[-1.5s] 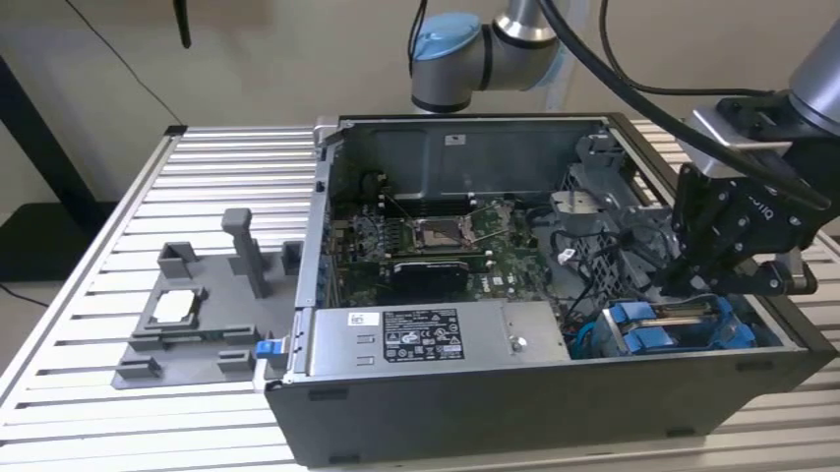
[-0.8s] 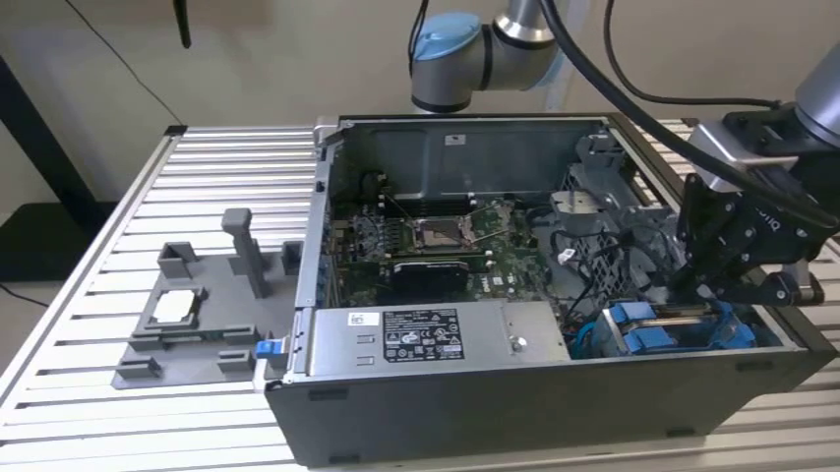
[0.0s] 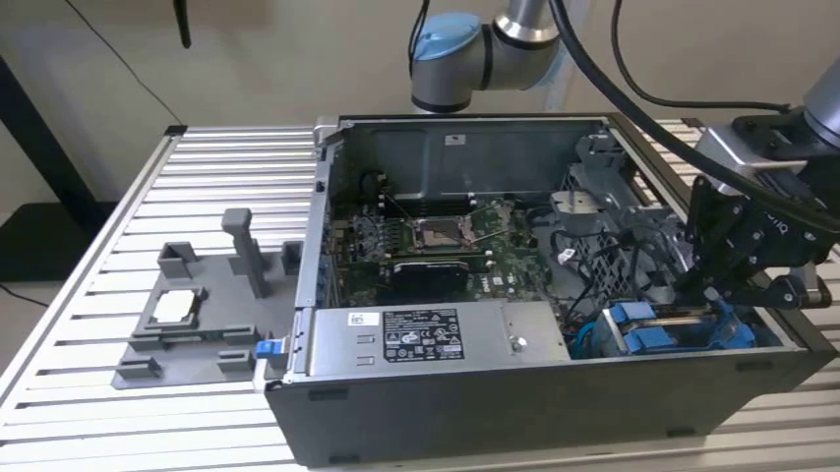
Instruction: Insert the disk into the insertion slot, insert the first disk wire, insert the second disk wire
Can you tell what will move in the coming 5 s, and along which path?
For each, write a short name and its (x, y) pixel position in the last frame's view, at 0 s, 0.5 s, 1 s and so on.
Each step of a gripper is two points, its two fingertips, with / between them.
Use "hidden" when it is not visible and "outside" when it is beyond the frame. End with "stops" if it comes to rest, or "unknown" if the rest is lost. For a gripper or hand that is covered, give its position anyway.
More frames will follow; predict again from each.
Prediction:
gripper: (684, 293)/(690, 301) (690, 293)/(695, 302) (690, 293)/(695, 302) (692, 294)/(697, 302) (692, 294)/(697, 303) (691, 295)/(696, 303) (690, 297)/(695, 306) (689, 297)/(694, 306) (689, 291)/(698, 306) (698, 278)/(708, 294) (704, 269)/(713, 285)

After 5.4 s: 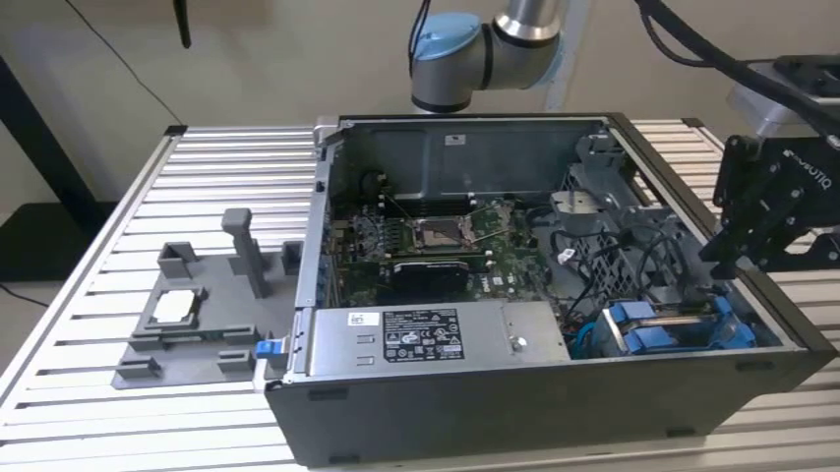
gripper: (710, 259)/(720, 275) (712, 257)/(722, 272) (709, 255)/(719, 270) (697, 250)/(707, 265) (682, 242)/(691, 257) (669, 235)/(678, 250) (660, 230)/(668, 244) (650, 222)/(658, 236) (639, 218)/(646, 232) (631, 217)/(638, 231) (625, 218)/(632, 232)

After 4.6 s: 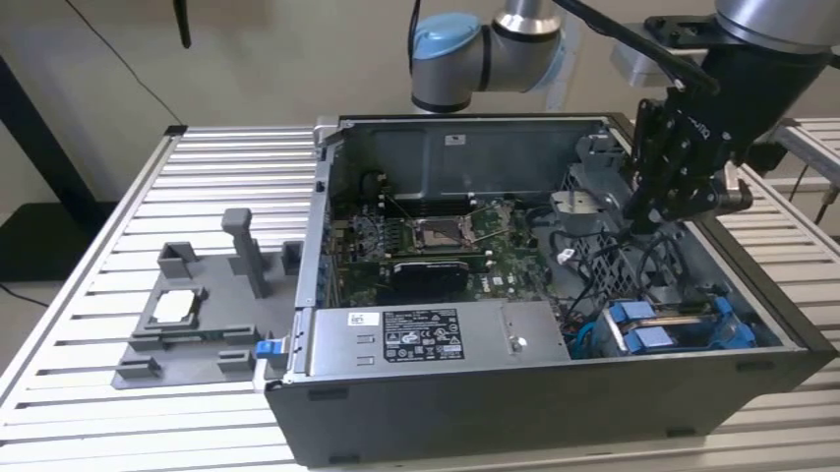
gripper: (630, 217)/(637, 231) (624, 219)/(631, 232) (623, 225)/(631, 238) (627, 223)/(635, 236) (623, 228)/(632, 240) (619, 228)/(628, 240) (615, 228)/(624, 239) (612, 229)/(622, 240) (610, 231)/(620, 241) stops

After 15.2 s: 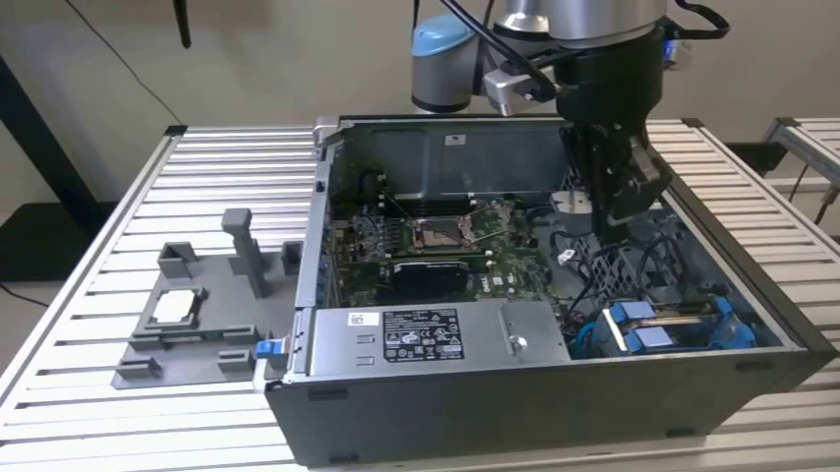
black disk data cable: (585, 273) (586, 273) (586, 273) (587, 273) (588, 275) (591, 280) (594, 284) (600, 291) (606, 295) (613, 295) (616, 295)
gripper: (604, 234)/(611, 241) (604, 233)/(612, 240) (604, 233)/(612, 241) (605, 234)/(611, 240) (606, 235)/(609, 238) (607, 237)/(611, 241) (613, 252)/(617, 255) (624, 265)/(627, 269) (638, 274)/(642, 278) (653, 283)/(657, 287) (661, 286)/(665, 291)

